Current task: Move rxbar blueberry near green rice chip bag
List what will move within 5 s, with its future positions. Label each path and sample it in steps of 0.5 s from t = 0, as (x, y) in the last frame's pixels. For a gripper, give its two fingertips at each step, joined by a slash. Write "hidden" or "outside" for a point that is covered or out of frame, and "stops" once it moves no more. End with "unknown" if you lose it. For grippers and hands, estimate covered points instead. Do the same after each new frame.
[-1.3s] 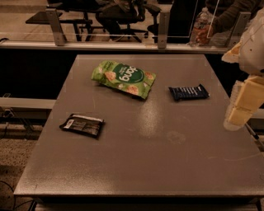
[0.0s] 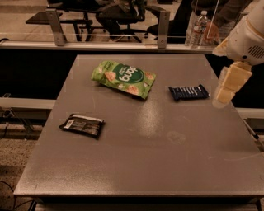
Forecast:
dark blue rxbar blueberry bar: (189, 93) (189, 93) (189, 93) (189, 93) (189, 93) (189, 93) (186, 91) (182, 89) (174, 85) (166, 84) (161, 84)
robot gripper: (218, 106)/(216, 96) (213, 103)/(211, 92) (207, 102)/(206, 90) (205, 104)/(204, 90) (201, 104)/(200, 88) (198, 102)/(196, 86) (193, 99)/(191, 85) (188, 94)/(186, 84) (180, 89)/(179, 80) (172, 87)/(171, 79) (167, 87)/(166, 78)

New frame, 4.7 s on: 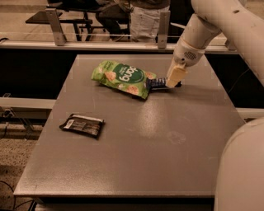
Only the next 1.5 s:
robot gripper: (170, 87)/(168, 78) (166, 88)/(165, 79) (166, 93)/(165, 81) (165, 97)/(166, 81)

